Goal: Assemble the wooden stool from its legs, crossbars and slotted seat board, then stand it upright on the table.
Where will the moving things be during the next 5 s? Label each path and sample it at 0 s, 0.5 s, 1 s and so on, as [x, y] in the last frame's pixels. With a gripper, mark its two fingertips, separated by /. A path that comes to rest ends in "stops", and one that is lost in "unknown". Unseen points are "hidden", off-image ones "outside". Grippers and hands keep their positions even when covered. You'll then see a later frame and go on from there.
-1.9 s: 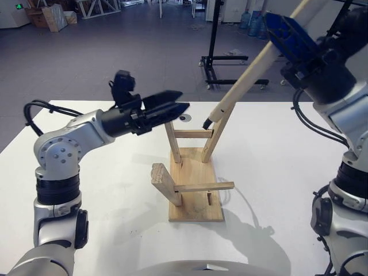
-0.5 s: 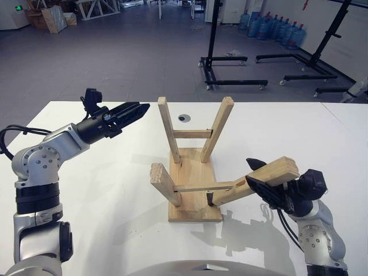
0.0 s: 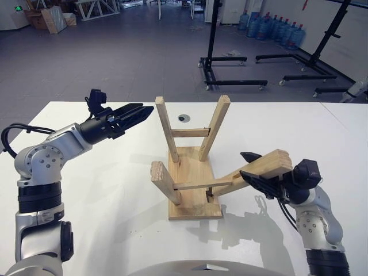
wooden stool leg: [251, 175] [251, 177] [248, 179] [246, 181] [244, 182] [235, 181] [223, 179] [197, 159] [187, 148] [185, 149] [184, 150]
wooden stool assembly: [191, 162] [189, 164] [189, 164] [189, 164] [188, 164] [185, 162] [182, 159] [171, 143] [167, 135] stops
left gripper: [143, 104]/[154, 108] [145, 104]/[156, 108] [146, 106]/[157, 110] [148, 107]/[158, 111] [149, 108]/[159, 113] [150, 107]/[160, 112] [150, 105]/[161, 109] [145, 66]/[171, 92] [148, 65]/[170, 103] [152, 88]/[169, 121] [144, 93]/[165, 118]
right gripper: [239, 171]/[240, 153] [241, 175]/[239, 156] [237, 177]/[235, 158] [234, 180]/[232, 161] [232, 184]/[230, 164] [222, 184]/[221, 164] [208, 179]/[209, 161] [181, 155]/[187, 141] [170, 142]/[177, 130] [167, 142]/[175, 131] [167, 145]/[174, 133]

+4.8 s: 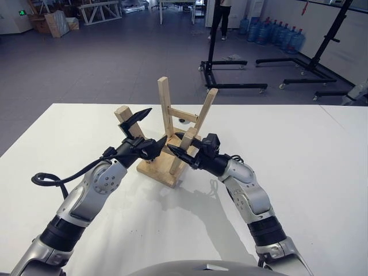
wooden stool leg: [184, 150] [184, 149] [184, 149] [185, 149] [185, 151] [186, 153] [191, 155] [191, 156] [168, 159] [168, 156] [168, 154]
wooden stool assembly: [167, 136] [167, 135] [167, 135] [167, 135] [166, 137] [164, 140] [171, 141] [171, 140] [174, 133] stops
left gripper: [152, 108]/[167, 135] [132, 69]/[163, 93] [113, 31]/[158, 51] [97, 9]/[152, 26] [101, 53]/[144, 69] [105, 97]/[136, 112] [114, 106]/[141, 120] [114, 91]/[141, 106] [117, 62]/[149, 74] [117, 63]/[140, 79] [117, 64]/[132, 85]
right gripper: [167, 145]/[174, 133] [167, 144]/[175, 133] [168, 144]/[175, 132] [168, 144]/[175, 132] [168, 147]/[175, 135] [169, 149]/[174, 137] [162, 159]/[169, 145] [160, 174]/[172, 147] [136, 172]/[155, 144] [189, 142]/[206, 113] [241, 113]/[257, 82]

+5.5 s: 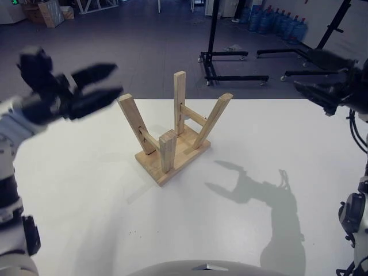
wooden stool leg: [168, 151] [168, 151] [168, 151] [164, 152] [151, 150] [151, 150] [153, 148] [155, 145] [158, 143] [158, 143] [154, 138]
wooden stool assembly: [173, 132] [174, 133] [174, 133] [174, 134] [185, 140] [185, 140] [187, 146] [190, 152] [192, 159] [189, 164] [187, 159]
left gripper: [117, 66]/[124, 90] [167, 154]/[166, 199] [179, 109]/[191, 151] [153, 103]/[167, 136] [145, 108]/[155, 140] [155, 120]/[158, 150] [157, 120]/[160, 140] [158, 117]/[162, 124] [159, 113]/[164, 109] [163, 118]/[168, 114] [132, 91]/[138, 71]
right gripper: [294, 83]/[308, 52] [234, 121]/[242, 96] [214, 120]/[220, 94] [212, 133]/[213, 106] [224, 166]/[217, 127] [213, 151]/[221, 124] [211, 139]/[220, 122] [212, 128]/[219, 121] [212, 116]/[217, 120] [208, 121]/[213, 126] [240, 78]/[246, 97]

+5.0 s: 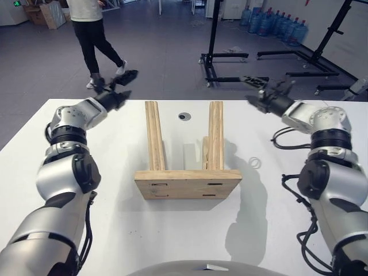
wooden stool leg: [154, 138] [156, 139] [154, 141] [154, 141] [155, 133] [156, 125] hidden hidden hidden hidden hidden
wooden stool assembly: [187, 159] [189, 159] [187, 161] [187, 161] [188, 155] [188, 149] [188, 129] [188, 115] stops
left gripper: [132, 91]/[138, 71] [86, 168]/[98, 188] [139, 178]/[145, 212] [152, 171]/[161, 205] [154, 163]/[161, 187] [156, 154]/[162, 169] [157, 124]/[162, 126] [157, 99]/[161, 93] [155, 95]/[158, 87] [152, 98]/[155, 84] [148, 95]/[155, 67]
right gripper: [240, 78]/[246, 97] [286, 196]/[302, 181] [227, 210]/[235, 180] [212, 198]/[221, 168] [215, 182]/[223, 161] [219, 166]/[225, 154] [222, 126]/[227, 125] [221, 93]/[226, 99] [220, 88]/[224, 95] [219, 85]/[223, 98] [220, 73]/[226, 97]

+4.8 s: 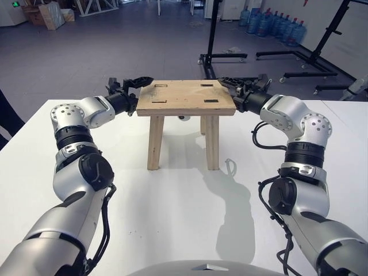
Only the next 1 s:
left gripper: [149, 101]/[154, 79] [134, 95]/[142, 69] [112, 95]/[120, 72]
right gripper: [217, 79]/[223, 100] [237, 74]/[242, 98] [264, 75]/[267, 100]

